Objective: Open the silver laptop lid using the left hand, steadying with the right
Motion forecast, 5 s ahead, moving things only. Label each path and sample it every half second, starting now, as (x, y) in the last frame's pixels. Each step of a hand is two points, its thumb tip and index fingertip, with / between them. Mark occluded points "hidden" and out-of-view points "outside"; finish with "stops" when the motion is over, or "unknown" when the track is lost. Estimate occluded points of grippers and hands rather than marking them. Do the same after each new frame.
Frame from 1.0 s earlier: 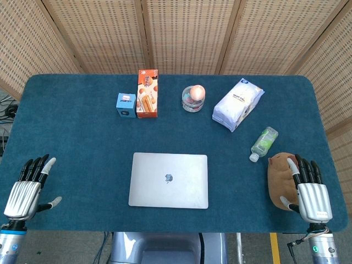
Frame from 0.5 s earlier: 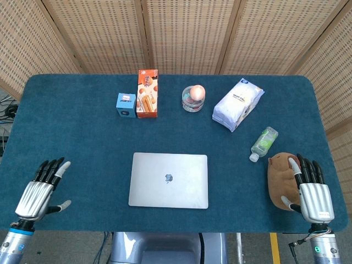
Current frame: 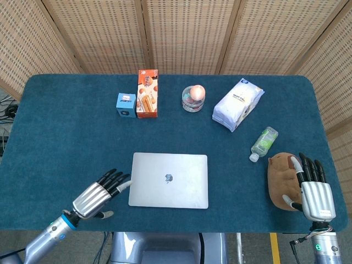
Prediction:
silver laptop: (169, 180) (169, 180) (169, 180) (169, 180) (169, 180) (169, 179) (171, 172) (173, 165) (174, 161) stops
left robot hand: (112, 213)/(131, 182) (144, 216)/(169, 192) (156, 213)/(183, 191) (164, 213)/(191, 193) (167, 210)/(194, 191) (170, 208)/(194, 190) (172, 200)/(194, 183) (174, 185)/(196, 168) (175, 170)/(197, 151) (172, 159)/(195, 138) (171, 163)/(195, 143)
right robot hand: (283, 196)/(291, 157) (284, 195)/(293, 157) (284, 195)/(292, 157) (284, 195)/(293, 157) (286, 195)/(295, 156) (286, 195)/(296, 156) (286, 195)/(296, 156) (284, 196)/(291, 157) (278, 198)/(282, 159) (268, 202)/(265, 163) (234, 197)/(221, 178)

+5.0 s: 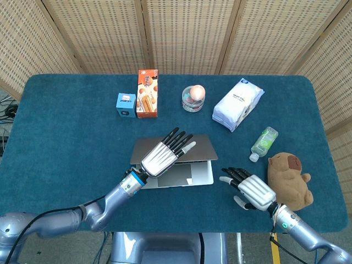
silver laptop: (173, 161) (173, 161) (173, 161) (173, 161) (172, 160) (172, 156) (172, 151) (172, 148) stops
left robot hand: (171, 163)/(195, 143) (169, 162)/(193, 141) (168, 162)/(192, 141) (168, 160)/(191, 139) (167, 150)/(189, 129) (167, 133)/(186, 109) (168, 125)/(184, 101) (167, 120)/(182, 95) (164, 116)/(178, 91) (164, 118)/(179, 92) (155, 122)/(172, 92)
right robot hand: (234, 197)/(221, 178) (218, 196)/(203, 184) (208, 194)/(193, 180) (205, 194)/(192, 184) (203, 196)/(190, 188) (201, 197)/(188, 188) (201, 197)/(188, 188) (201, 197)/(188, 188) (202, 196)/(189, 188) (203, 196)/(189, 187) (206, 191)/(192, 180)

